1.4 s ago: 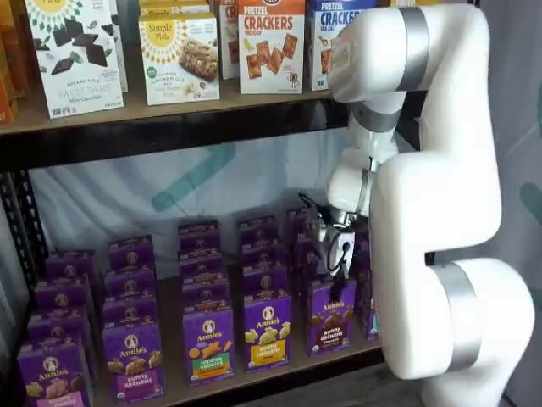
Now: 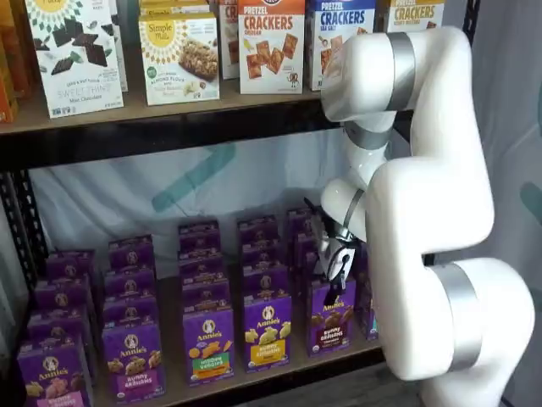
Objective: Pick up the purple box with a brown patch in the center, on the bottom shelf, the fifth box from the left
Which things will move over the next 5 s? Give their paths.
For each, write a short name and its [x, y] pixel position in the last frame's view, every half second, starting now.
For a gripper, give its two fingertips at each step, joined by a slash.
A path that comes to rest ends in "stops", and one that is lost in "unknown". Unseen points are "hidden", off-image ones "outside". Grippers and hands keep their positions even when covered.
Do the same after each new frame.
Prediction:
robot gripper: [329, 306]/[324, 290] [329, 306]/[322, 289] [330, 308]/[323, 291] [330, 311]/[323, 293] [331, 314]/[323, 296] [331, 314]/[324, 297] stops

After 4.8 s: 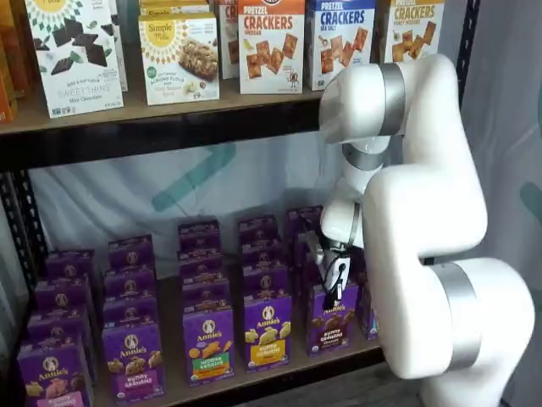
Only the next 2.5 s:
purple chocolate Bunny Grahams box: [332, 319] [334, 319] [335, 320] [337, 321] [335, 316] [345, 314]
robot gripper: [328, 309]/[324, 301] [329, 309]/[326, 301] [331, 310]/[328, 301] [333, 310]/[329, 302] [331, 304]/[328, 296] [338, 301]/[335, 292]

